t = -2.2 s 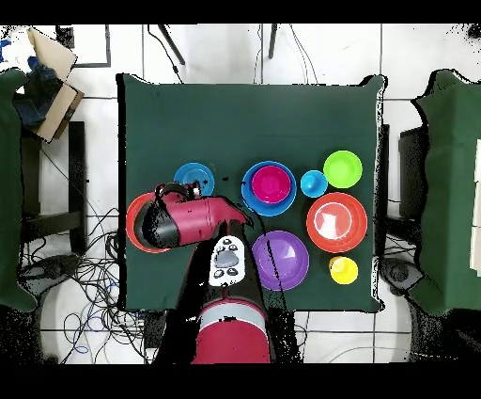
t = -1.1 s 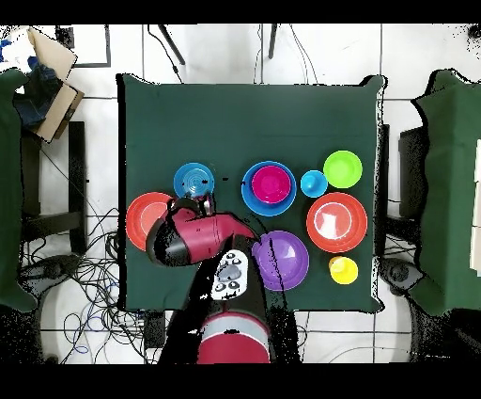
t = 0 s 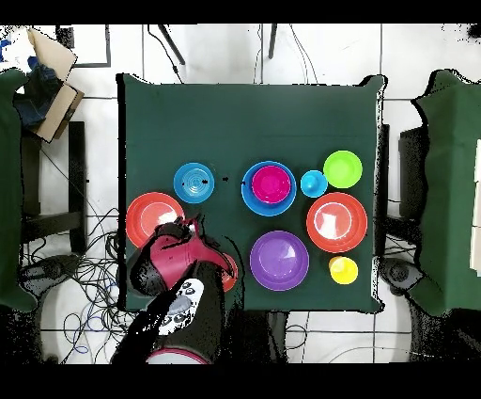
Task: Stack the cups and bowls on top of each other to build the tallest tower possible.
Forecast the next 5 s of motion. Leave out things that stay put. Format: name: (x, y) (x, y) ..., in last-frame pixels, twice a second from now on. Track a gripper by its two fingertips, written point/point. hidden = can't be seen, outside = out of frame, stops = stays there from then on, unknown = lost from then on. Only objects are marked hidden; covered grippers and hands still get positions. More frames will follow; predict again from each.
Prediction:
gripper: (183, 218)/(197, 215) (193, 216)/(206, 214) (195, 219)/(208, 216) (190, 209)/(203, 207) (187, 200)/(202, 198) (182, 205)/(196, 204) (178, 213)/(192, 211) (191, 221)/(205, 219) (206, 233)/(221, 233) (197, 235)/(211, 234) (184, 229)/(198, 227)

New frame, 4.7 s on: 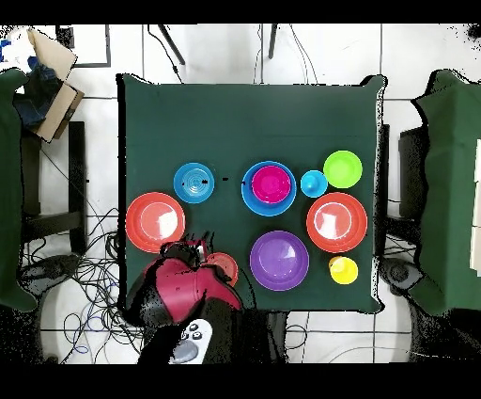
gripper: (190, 233)/(205, 232) (182, 225)/(197, 223) (192, 221)/(208, 220) (216, 238)/(232, 240) (200, 218)/(217, 219) (187, 212)/(204, 211) (190, 228)/(206, 227) (186, 236)/(201, 234) (195, 218)/(211, 217) (206, 187)/(222, 187) (197, 179)/(212, 178)

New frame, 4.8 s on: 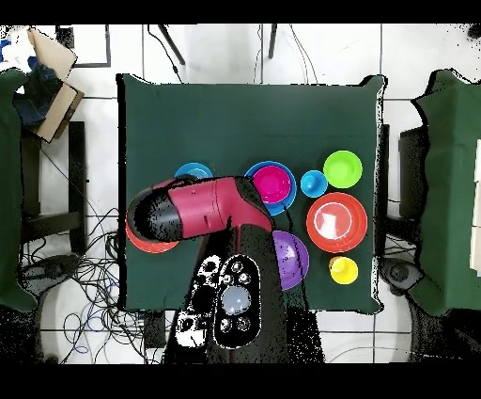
gripper: (203, 179)/(220, 178) (192, 181)/(207, 179) (187, 182)/(201, 180) (185, 190)/(199, 187) (186, 200)/(200, 198) (181, 215)/(195, 212) (180, 229)/(194, 226) (179, 238)/(193, 235) (183, 242)/(196, 242) (191, 240)/(205, 242) (191, 236)/(204, 239)

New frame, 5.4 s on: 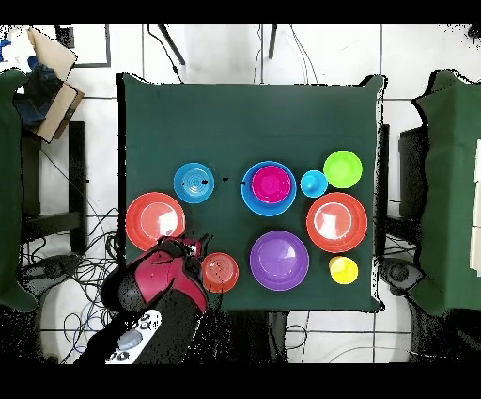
gripper: (191, 231)/(205, 233) (194, 228)/(207, 230) (198, 224)/(211, 226) (199, 219)/(211, 220) (196, 215)/(209, 217) (195, 213)/(207, 215) (188, 212)/(200, 213) (185, 209)/(198, 210) (185, 204)/(199, 206) (180, 201)/(194, 203) (174, 209)/(187, 210)

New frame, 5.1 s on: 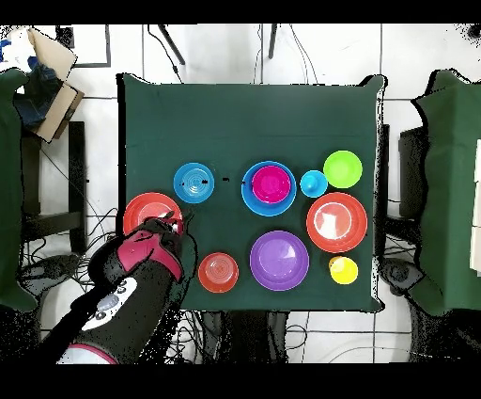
large red bowl: (153, 222) (165, 220) (171, 217) (173, 213) (174, 205) (180, 198) (182, 202) stops
small blue bowl: (194, 183) (196, 181) (199, 178) (203, 175) (205, 171) (208, 167) (210, 165) stops
gripper: (175, 211)/(187, 212) (187, 210)/(199, 211) (194, 206)/(207, 207) (203, 205)/(203, 205) (200, 196)/(200, 196) (200, 188)/(200, 188) (204, 183)/(204, 183) (201, 178)/(203, 179) (194, 177)/(208, 179) (193, 180)/(208, 181) (192, 185)/(207, 187)

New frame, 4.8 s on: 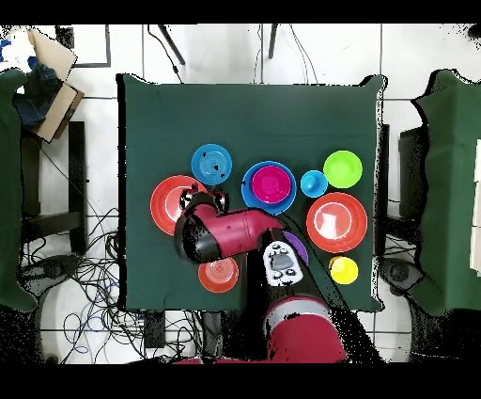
large red bowl: (180, 206) (180, 206) (180, 206) (180, 206) (180, 206) (180, 206) (180, 206) (180, 206) (180, 206) (184, 206) (191, 208)
gripper: (198, 183)/(212, 185) (176, 190)/(191, 190) (150, 203)/(165, 201) (175, 196)/(190, 195) (214, 190)/(231, 192) (213, 201)/(228, 201) (204, 206)/(219, 206) (197, 202)/(212, 200) (200, 197)/(214, 196) (216, 197)/(230, 196) (218, 195)/(218, 195)

